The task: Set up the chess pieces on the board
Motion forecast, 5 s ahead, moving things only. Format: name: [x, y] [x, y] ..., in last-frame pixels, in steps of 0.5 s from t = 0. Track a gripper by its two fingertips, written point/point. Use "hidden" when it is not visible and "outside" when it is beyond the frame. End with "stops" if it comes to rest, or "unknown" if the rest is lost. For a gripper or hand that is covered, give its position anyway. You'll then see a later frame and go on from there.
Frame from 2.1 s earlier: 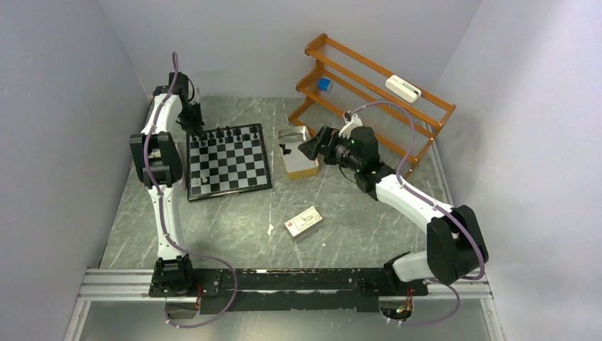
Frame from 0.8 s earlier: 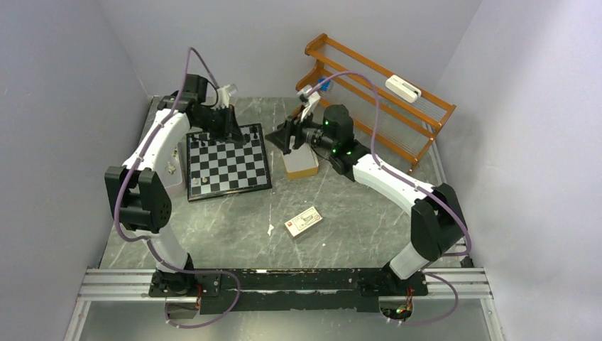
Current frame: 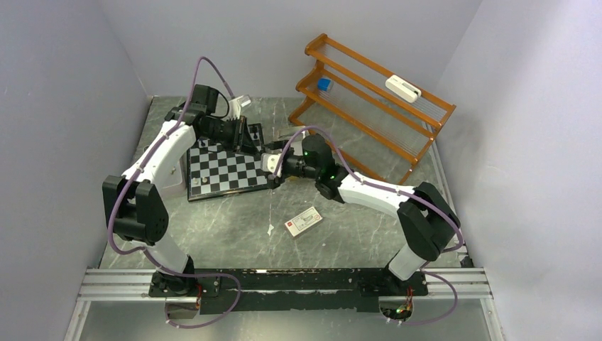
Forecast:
black chess piece: [260, 154] [260, 154] [260, 152] [257, 150] [239, 127] [215, 127] [202, 130] stops
robot's left gripper: [260, 155]/[261, 155] [260, 155]/[261, 154] [260, 152]/[261, 152] [256, 151]/[258, 151] [242, 125]/[243, 125] [211, 122]/[212, 122] [200, 126]/[201, 126] [200, 128]/[202, 128] stops
robot's right gripper: [260, 170]/[261, 146] [259, 163]/[259, 151] [259, 159]/[260, 152] [258, 164]/[260, 152] [261, 174]/[277, 150] [265, 169]/[286, 152] [267, 167]/[289, 150] stops

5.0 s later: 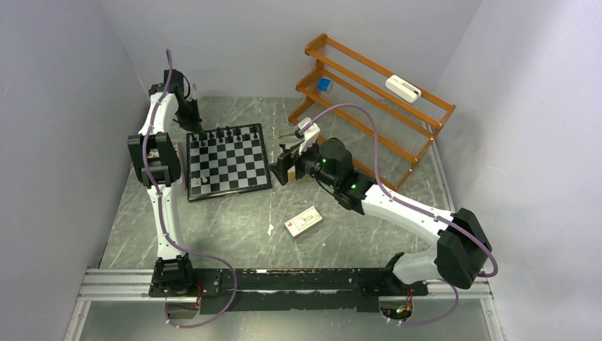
robot's left gripper: [203, 132]/[204, 132] [202, 132]/[204, 132] [202, 132]/[205, 131] [202, 125]/[208, 124] [188, 108]/[203, 104] [199, 138]/[223, 133] [197, 158]/[223, 155] [191, 157]/[217, 153] stops
robot's right gripper: [268, 165]/[290, 148] [268, 165]/[290, 148] [268, 164]/[290, 147] [277, 158]/[302, 146] [281, 157]/[304, 147] [295, 153]/[305, 148] [290, 154]/[296, 146] [284, 156]/[289, 147] [283, 153]/[286, 147] [287, 149]/[288, 148] [289, 152]/[293, 148]

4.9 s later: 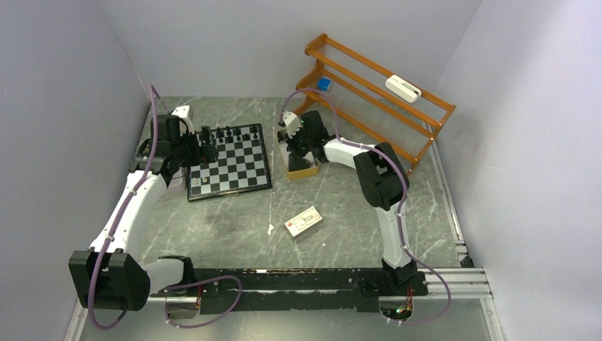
black chess piece: hidden hidden hidden hidden hidden [271, 122] [260, 118] stops
robot's left gripper: [191, 156]/[218, 153] [191, 157]/[218, 153] [191, 157]/[218, 153] [191, 156]/[218, 153] [198, 149]/[223, 144] [217, 135]/[236, 130] [243, 127]/[259, 132] [249, 121]/[263, 131] [256, 118]/[267, 128] [262, 120]/[268, 126] [265, 123]/[265, 123]
robot's right gripper: [290, 150]/[292, 148] [289, 149]/[294, 141] [287, 149]/[290, 142] [286, 147]/[288, 144] [289, 139]/[292, 138] [271, 120]/[274, 121] [262, 115]/[263, 118] stops

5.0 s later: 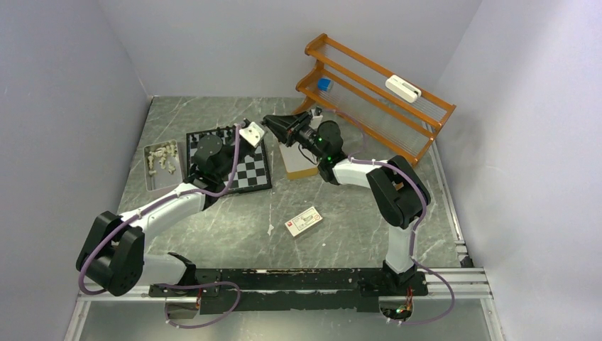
black chess piece: [262, 122] hidden [231, 123] [239, 123] [238, 126] [238, 129] stops
robot's left gripper: [265, 123]/[265, 124] [256, 112]/[257, 112] [240, 112]/[241, 112] [248, 116]/[249, 117] [248, 124]/[249, 124] [248, 124]/[249, 124] [247, 126]/[247, 126] [247, 127]/[247, 127] [245, 127]/[248, 128] [244, 121]/[250, 124] [232, 94]/[253, 105]
robot's right gripper: [265, 118]/[265, 122] [278, 137]/[281, 150] [289, 141]/[302, 148] [293, 148]/[308, 153] [296, 146]/[312, 149] [296, 146]/[313, 150] [297, 146]/[314, 149] [297, 146]/[314, 149] [297, 146]/[314, 149] [296, 147]/[314, 150] [290, 134]/[311, 134]

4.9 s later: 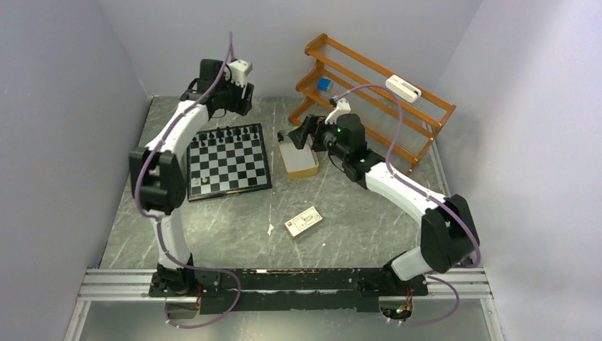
black chess pawn: [280, 138] [280, 138] [280, 138] [280, 138] hidden hidden hidden hidden [292, 149] [286, 140] [281, 134]
robot's left gripper: [236, 99]/[253, 108] [214, 123]/[240, 133] [184, 156]/[214, 158] [185, 156]/[215, 158] [185, 156]/[215, 158] [185, 156]/[215, 158] [185, 156]/[215, 158] [187, 157]/[216, 159] [200, 159]/[227, 162] [235, 139]/[250, 140] [265, 132]/[273, 134]
robot's right gripper: [290, 134]/[312, 133] [289, 138]/[299, 136] [288, 138]/[297, 139] [282, 137]/[290, 140] [281, 136]/[288, 139] [284, 136]/[288, 138] [289, 141]/[292, 142] [293, 145]/[296, 145] [296, 141]/[298, 141] [292, 133]/[294, 133] [282, 131]/[283, 132]

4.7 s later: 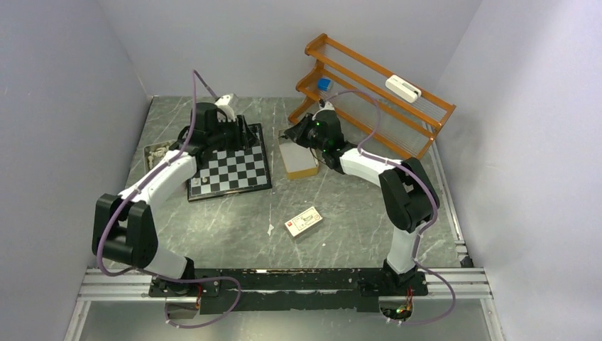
black chess pawn: [283, 136] [278, 133] [278, 133] [279, 133] [279, 133] [276, 134] [253, 139] [199, 138] [192, 139] stops
robot's left gripper: [249, 140]/[259, 140] [273, 127]/[280, 129] [273, 129]/[280, 131] [276, 132]/[281, 133] [279, 134]/[281, 135] [279, 133]/[280, 133] [254, 136]/[256, 136] [196, 135]/[197, 135] [193, 139]/[194, 139] stops
robot's right gripper: [286, 132]/[287, 132] [281, 131]/[282, 132] [281, 130]/[282, 131] [281, 131]/[282, 131] [281, 130]/[282, 131] [280, 129]/[287, 134] [290, 128]/[307, 135] [295, 141]/[313, 145] stops

